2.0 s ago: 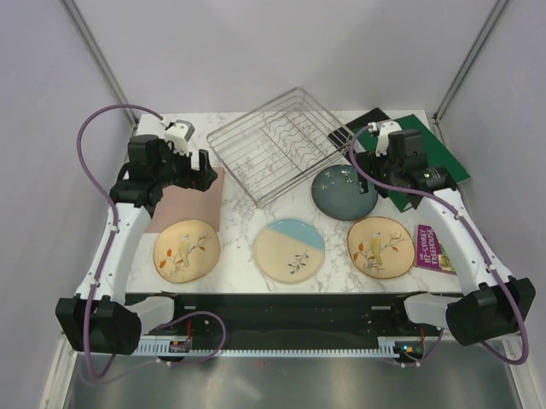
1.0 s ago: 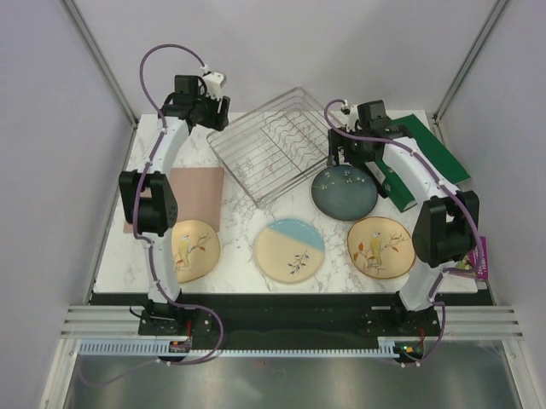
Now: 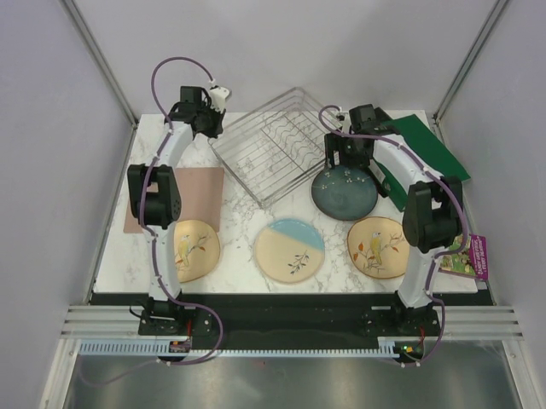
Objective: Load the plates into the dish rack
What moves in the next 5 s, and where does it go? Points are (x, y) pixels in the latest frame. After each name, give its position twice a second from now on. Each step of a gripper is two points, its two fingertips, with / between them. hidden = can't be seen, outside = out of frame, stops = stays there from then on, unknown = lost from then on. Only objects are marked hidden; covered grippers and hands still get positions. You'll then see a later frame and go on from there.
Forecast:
tan bird plate: (187, 251) (187, 251) (184, 260) (183, 264) stops
robot's left gripper: (222, 131)/(222, 131) (219, 138)/(219, 138) (215, 146)/(215, 146) (216, 152)/(216, 152) (226, 157)/(226, 157) (231, 160)/(239, 163) (224, 149)/(249, 160) (244, 248)/(256, 248) (253, 251)/(260, 249) (258, 248)/(258, 248) (258, 248)/(258, 248)
robot's right gripper: (327, 169)/(350, 168) (326, 161)/(340, 161) (323, 153)/(337, 153) (325, 142)/(340, 142) (330, 129)/(346, 128) (327, 120)/(346, 119) (329, 131)/(352, 128) (321, 231)/(334, 230) (314, 242)/(327, 243) (310, 239)/(319, 241) (305, 242)/(312, 244)

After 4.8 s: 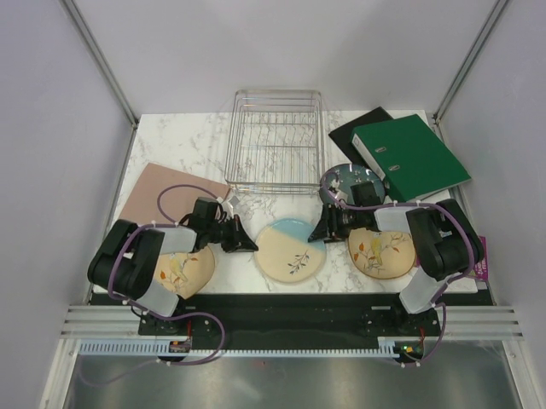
cream and blue plate: (290, 251) (288, 248) (293, 191) (308, 100) hidden hidden (313, 117) stops
tan bird plate: (180, 267) (180, 267) (180, 267) (180, 267) (180, 267) (180, 267) (180, 267) (180, 267) (180, 267) (179, 267) (200, 237)
robot's left gripper: (257, 248)/(257, 248) (256, 247)/(256, 247) (220, 198)/(241, 202) (183, 186)/(211, 189) (180, 186)/(209, 188) (177, 187)/(206, 189) (169, 197)/(199, 198) (142, 217)/(171, 220) (132, 202)/(161, 197) (126, 198)/(156, 189) (127, 200)/(157, 191)
robot's right gripper: (308, 240)/(315, 242) (304, 240)/(306, 241) (311, 186)/(313, 184) (319, 98)/(323, 98) (317, 94)/(321, 94) (312, 106)/(316, 106) (305, 115)/(318, 114) (293, 135)/(314, 128) (231, 255)/(240, 250) (202, 261)/(211, 259) (221, 253)/(221, 253)

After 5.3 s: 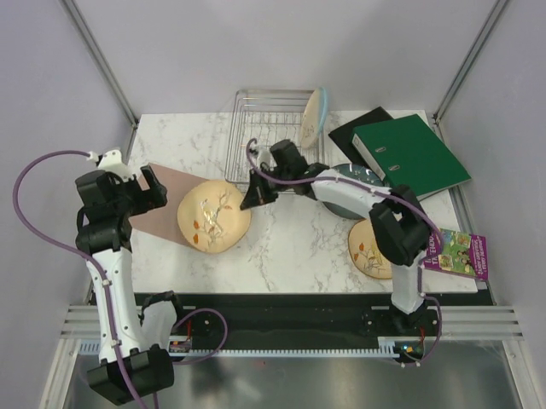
tan bird plate: (214, 216) (234, 176) (243, 173) (235, 177) (222, 186) (220, 186) (224, 183) (248, 148) (290, 80) hidden (301, 110)
robot's left gripper: (134, 196)/(164, 188) (181, 185)/(197, 182) (178, 182)/(194, 179) (183, 182)/(197, 179) (190, 185)/(198, 182) (196, 185)/(196, 185) (197, 186)/(197, 186) (174, 178)/(187, 173) (170, 180)/(184, 176) (173, 183)/(187, 180) (176, 186)/(189, 183)
robot's right gripper: (243, 207)/(243, 207) (266, 177)/(266, 177) (273, 170)/(273, 170) (265, 174)/(265, 174) (251, 176)/(251, 176) (243, 176)/(250, 176) (242, 182)/(243, 182) (274, 133)/(274, 133) (307, 90)/(307, 90) (315, 103)/(315, 103) (310, 109)/(310, 109)

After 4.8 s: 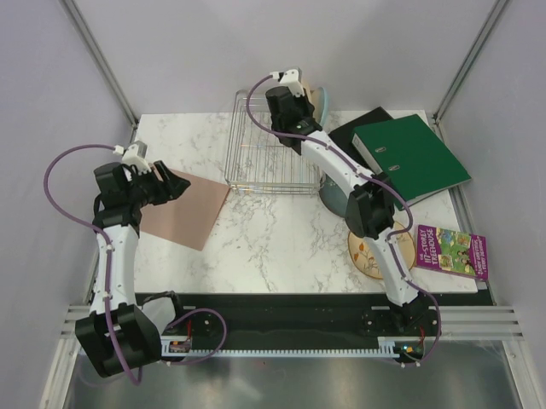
tan bird plate: (381, 247) (381, 247) (381, 247) (381, 247) (381, 247) (381, 247) (381, 247) (369, 250) (304, 245) (287, 243) (286, 243)
robot's left gripper: (174, 185)/(188, 182) (179, 187)/(193, 184) (186, 188)/(201, 186) (255, 228)/(265, 232) (298, 249)/(309, 253) (282, 229)/(296, 231) (248, 213)/(262, 209) (228, 217)/(243, 211) (216, 220)/(233, 213) (229, 242)/(242, 237) (247, 242)/(258, 239)
robot's right gripper: (313, 106)/(313, 106) (305, 113)/(307, 113) (303, 113)/(317, 111) (356, 136)/(388, 134) (376, 218)/(399, 207) (381, 241)/(381, 241) (367, 254)/(367, 254) (352, 253)/(352, 253) (286, 244)/(286, 244) (299, 222)/(306, 212) (324, 237)/(334, 239)

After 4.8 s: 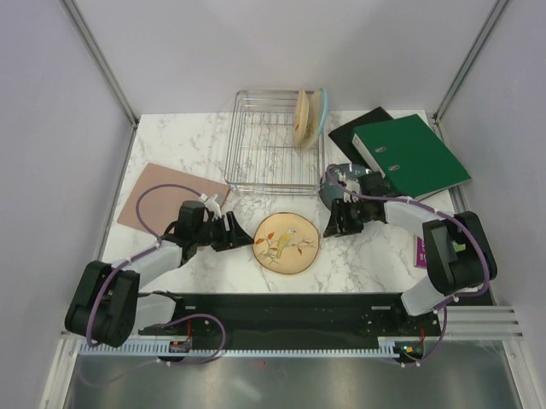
tan bird plate: (286, 243) (286, 243) (288, 246) (288, 247) (284, 249) (282, 229) (258, 153) (264, 100) (279, 96) (288, 102) (287, 111)
robot's left gripper: (242, 243)/(253, 240) (253, 240)/(257, 240) (259, 242)/(259, 242) (259, 242)/(259, 242) (256, 240)/(256, 240) (240, 217)/(248, 218) (215, 203)/(229, 208) (212, 205)/(226, 211) (214, 216)/(228, 222) (215, 220)/(228, 226) (215, 220)/(229, 226)
robot's right gripper: (324, 235)/(334, 235) (318, 236)/(327, 241) (308, 236)/(315, 240) (306, 241)/(309, 243) (302, 246)/(303, 246) (306, 242)/(306, 242) (288, 128)/(288, 128) (277, 100)/(278, 100) (288, 96)/(288, 96) (296, 104)/(296, 104) (291, 114)/(292, 114)

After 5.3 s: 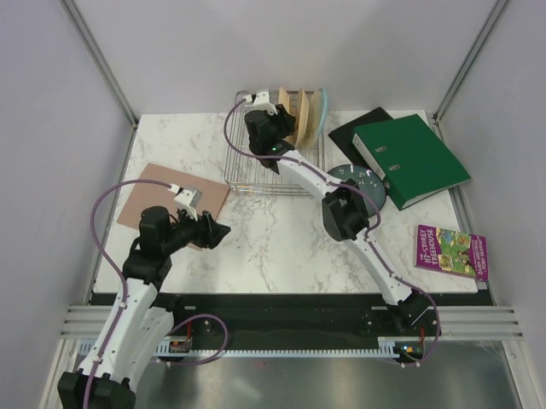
robot's left gripper: (216, 221)/(229, 227) (211, 215)/(227, 221) (204, 210)/(222, 215) (197, 216)/(213, 215) (198, 215)/(213, 214) (198, 215)/(213, 214) (197, 216)/(212, 214) (192, 215)/(207, 212) stops
robot's right gripper: (283, 118)/(294, 116) (269, 101)/(297, 94) (340, 197)/(340, 197) (348, 211)/(348, 211) (350, 214)/(350, 214) (351, 220)/(355, 212) (356, 234)/(359, 227) (357, 229)/(359, 226) (358, 231)/(359, 230) (354, 228)/(354, 228) (352, 225)/(352, 225)

